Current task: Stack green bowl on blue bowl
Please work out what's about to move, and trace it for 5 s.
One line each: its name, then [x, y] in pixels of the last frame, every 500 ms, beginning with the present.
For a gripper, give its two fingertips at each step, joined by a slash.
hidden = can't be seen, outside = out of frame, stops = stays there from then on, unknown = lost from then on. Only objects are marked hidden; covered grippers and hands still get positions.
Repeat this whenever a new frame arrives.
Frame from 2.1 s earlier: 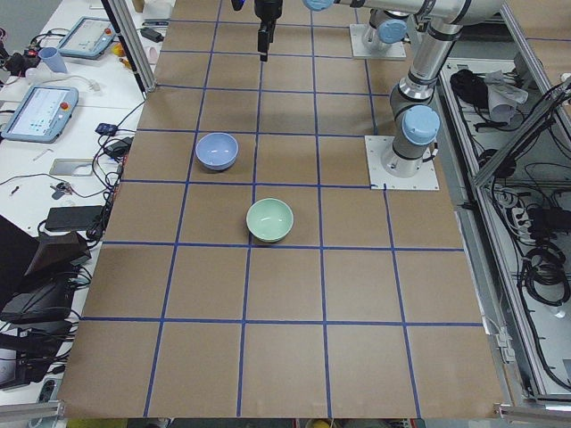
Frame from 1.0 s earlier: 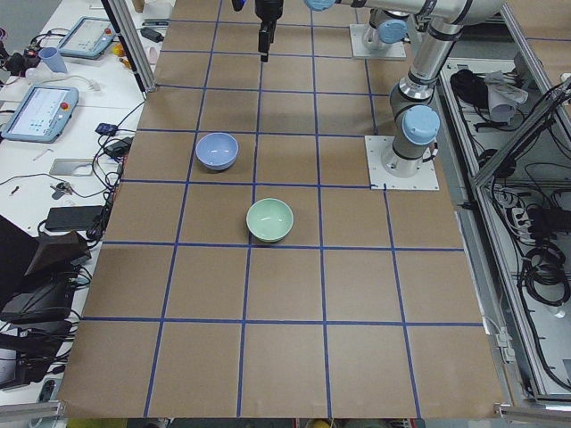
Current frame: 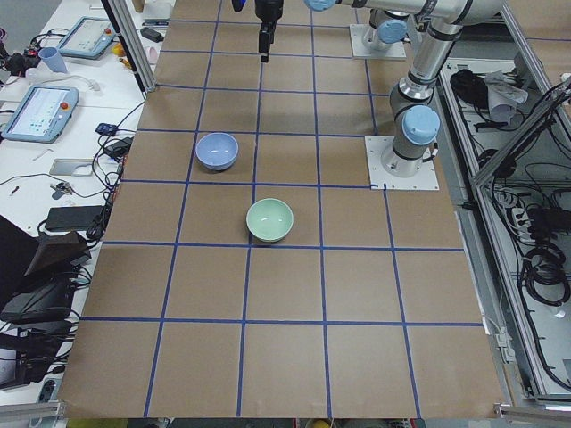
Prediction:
black two-finger gripper: [265, 62]/[265, 53] [263, 63]/[264, 54] [262, 84]/[262, 74] [261, 111]/[261, 100] [261, 159]/[261, 146] [262, 207]/[262, 192] [263, 248]/[263, 232] [265, 252]/[265, 235] [267, 255]/[267, 239] stops

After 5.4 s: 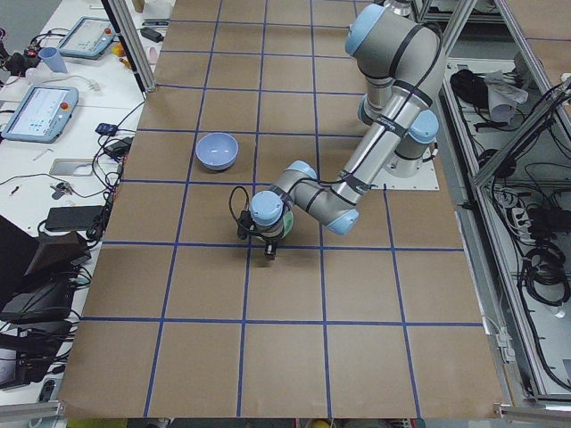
green bowl: [269, 220] [273, 221] [273, 221] [272, 218] [270, 215] [268, 212] [259, 195] [247, 173] [235, 153] [227, 148] [218, 143]
black two-finger gripper: [270, 259]/[270, 243] [270, 253]/[270, 245] [269, 252]/[269, 245] [268, 250]/[268, 243] [267, 246]/[267, 239] [265, 243]/[265, 236] [256, 226]/[256, 219] [243, 203]/[243, 196] [232, 183]/[232, 176] [225, 177]/[225, 170] [218, 170]/[218, 164]

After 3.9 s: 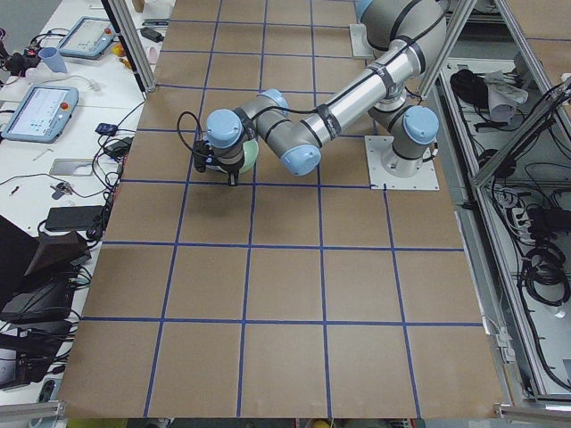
green bowl: [236, 154] [228, 149] [220, 144] [213, 139] [211, 137] [208, 134] [208, 133] [210, 136] [212, 138] [214, 142] [215, 145]
black two-finger gripper: [233, 184]/[233, 177] [226, 178]/[226, 171] [219, 172]/[219, 165] [214, 166]/[214, 160] [211, 163]/[211, 156] [208, 159]/[208, 153] [207, 158]/[207, 151] [210, 160]/[209, 152] [212, 162]/[211, 152] [216, 156]/[215, 145] [221, 144]/[219, 134]

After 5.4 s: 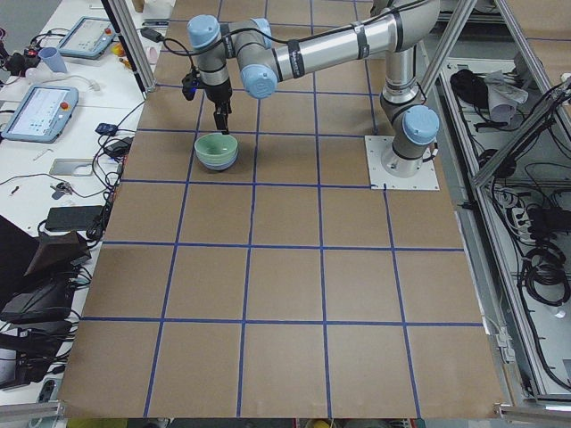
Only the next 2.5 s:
black two-finger gripper: [225, 134]/[222, 123] [242, 98]/[240, 88] [255, 72]/[254, 62] [259, 66]/[258, 57] [263, 60]/[263, 51] [266, 55]/[266, 46]

